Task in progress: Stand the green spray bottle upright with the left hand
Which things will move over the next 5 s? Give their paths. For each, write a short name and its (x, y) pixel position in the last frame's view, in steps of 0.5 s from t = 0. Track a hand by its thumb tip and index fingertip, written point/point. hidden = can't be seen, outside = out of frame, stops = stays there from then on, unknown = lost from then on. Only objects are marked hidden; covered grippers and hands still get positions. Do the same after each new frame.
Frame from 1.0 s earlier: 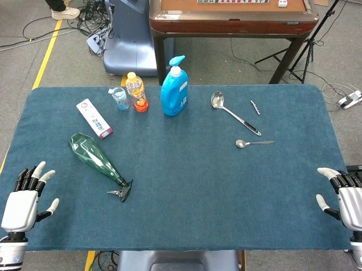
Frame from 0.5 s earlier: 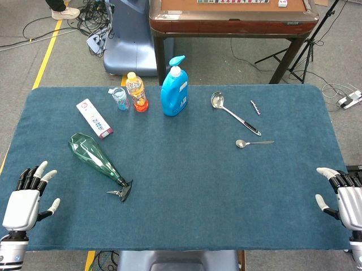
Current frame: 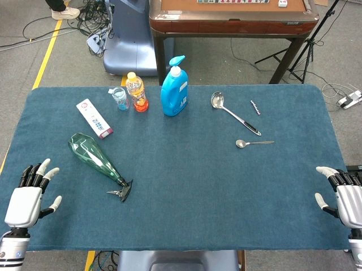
left robot hand: (61, 196)/(58, 169) (78, 187)/(74, 163) (88, 165)/(90, 148) (96, 149)/(97, 137) (95, 141)/(93, 133) (86, 141)/(81, 137) (73, 148)/(68, 145) (74, 155)/(70, 146) (91, 162)/(94, 144) (104, 171)/(115, 151) (105, 174)/(115, 154)

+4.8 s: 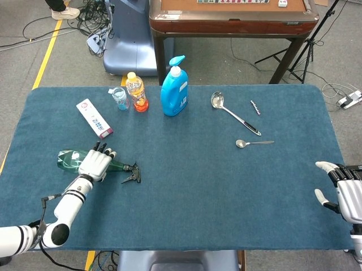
green spray bottle: (95, 164) (95, 164) (95, 164) (97, 162) (108, 156) (121, 151) (124, 147) (118, 146) (116, 147) stops
left robot hand: (105, 174)/(115, 154) (105, 174)/(114, 155) (105, 174)/(113, 155) (106, 170)/(112, 151) (115, 165)/(119, 145) (123, 159)/(124, 139) (124, 155)/(122, 134) (118, 152)/(113, 130) (113, 155)/(106, 128) (103, 158)/(95, 127) (92, 161)/(82, 128)

